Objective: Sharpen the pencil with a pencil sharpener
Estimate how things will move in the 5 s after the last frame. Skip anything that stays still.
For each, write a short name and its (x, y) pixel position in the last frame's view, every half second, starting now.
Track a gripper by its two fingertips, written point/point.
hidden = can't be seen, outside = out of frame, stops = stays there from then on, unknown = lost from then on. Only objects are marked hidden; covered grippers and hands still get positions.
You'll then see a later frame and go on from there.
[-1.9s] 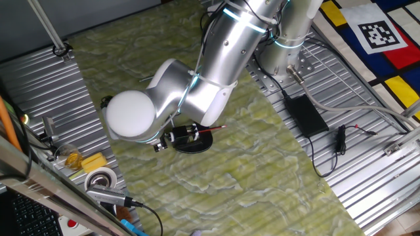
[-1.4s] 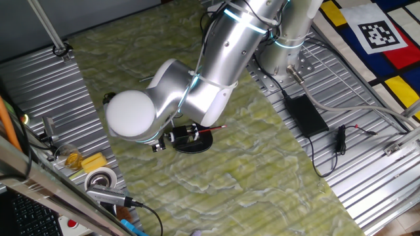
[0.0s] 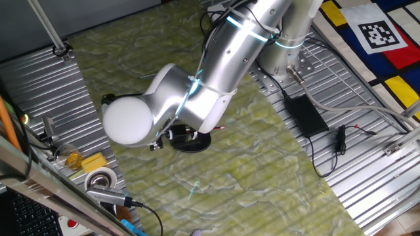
black pencil sharpener: (180, 134) (181, 135) (184, 136) (188, 138) stops
gripper: (157, 135)/(157, 133) (158, 136)/(158, 134) (160, 139)/(160, 137) (162, 142)/(162, 140) (167, 146)/(166, 144) (168, 147)/(167, 145) stops

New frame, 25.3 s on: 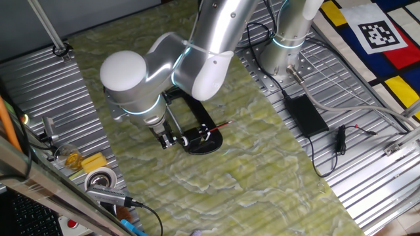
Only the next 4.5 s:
gripper: (170, 143)/(169, 141) (170, 143)/(169, 142) (170, 143)/(169, 141) (169, 143)/(169, 141) (168, 146)/(168, 144) (168, 145)/(168, 143) (167, 149)/(165, 144) (162, 151)/(161, 148) (157, 148)/(157, 148) (152, 139)/(152, 139)

